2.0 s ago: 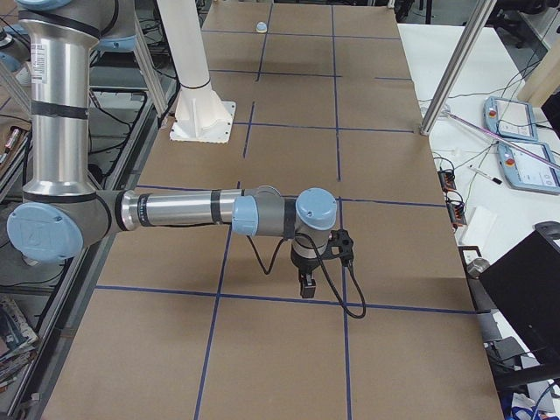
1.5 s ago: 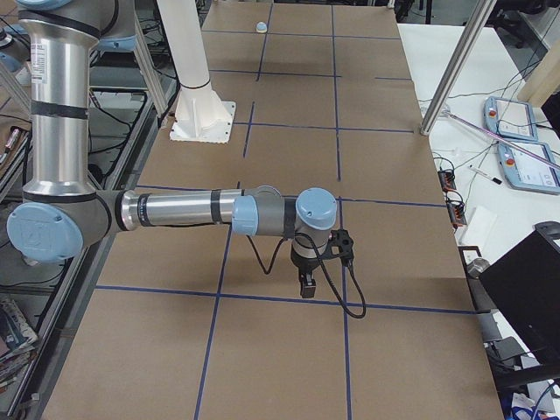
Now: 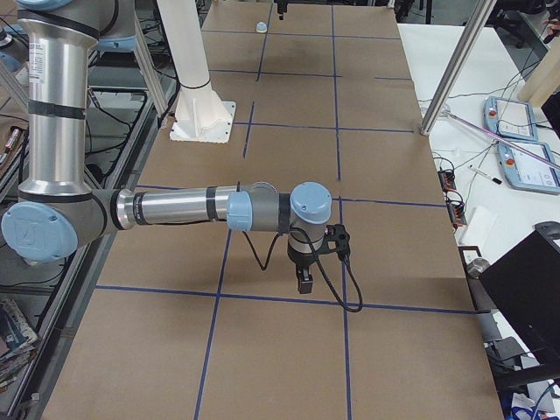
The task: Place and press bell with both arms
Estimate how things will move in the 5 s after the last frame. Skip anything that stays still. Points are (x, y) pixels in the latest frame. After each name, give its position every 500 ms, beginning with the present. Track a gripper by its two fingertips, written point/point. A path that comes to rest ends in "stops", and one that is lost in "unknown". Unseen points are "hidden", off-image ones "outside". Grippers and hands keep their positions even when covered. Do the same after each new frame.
small blue and white bell: (262, 27) (262, 27) (262, 27) (262, 27) (262, 27) (262, 27) (266, 26) (275, 23) (288, 26) (302, 32) (316, 38)
left gripper: (281, 20)/(281, 18) (272, 24)/(273, 22) (262, 28)/(264, 26) (258, 30)/(261, 27) (258, 31)/(261, 27) (258, 31)/(262, 27) (262, 30)/(266, 26) (272, 26)/(274, 23) (284, 29)/(287, 26) (299, 35)/(301, 32) (313, 41)/(315, 38)

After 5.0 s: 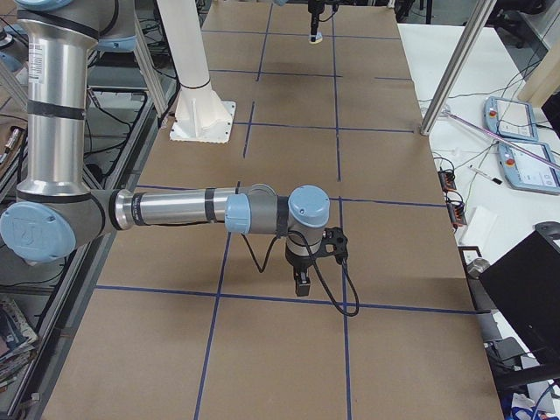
small blue and white bell: (316, 38) (319, 73) (322, 109) (324, 121) stops
left gripper: (313, 41)/(315, 38) (317, 77)/(319, 73) (322, 113)/(323, 108) (326, 118)/(327, 113) (329, 107)/(331, 103) (333, 96)/(335, 93) (333, 47)/(334, 44) (330, 25)/(330, 23) (324, 16)/(324, 14) (320, 10)/(320, 9) (320, 10)/(320, 9)
right gripper: (303, 296)/(303, 292) (303, 296)/(303, 293) (303, 297)/(303, 293) (304, 295)/(304, 292) (305, 293)/(305, 289) (307, 291)/(307, 287) (320, 249)/(320, 246) (324, 201)/(324, 198) (323, 150)/(323, 148) (325, 115)/(325, 113) (330, 113)/(331, 112)

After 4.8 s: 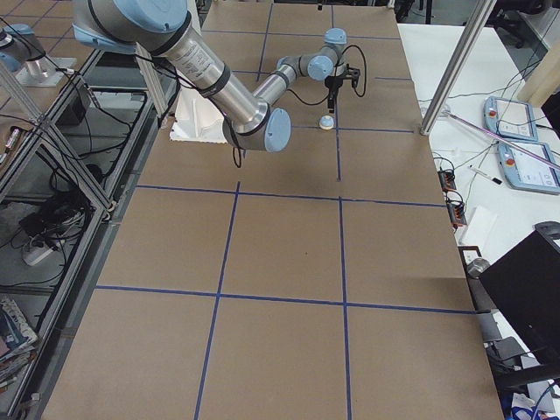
right gripper: (331, 113)/(332, 111) (329, 114)/(329, 113) (327, 116)/(327, 114) (327, 115)/(327, 114) (328, 114)/(329, 112) (329, 112)/(330, 110) (342, 133)/(343, 132) (354, 155)/(356, 153) (343, 198)/(345, 196) (320, 253)/(321, 250) (304, 290)/(304, 286)

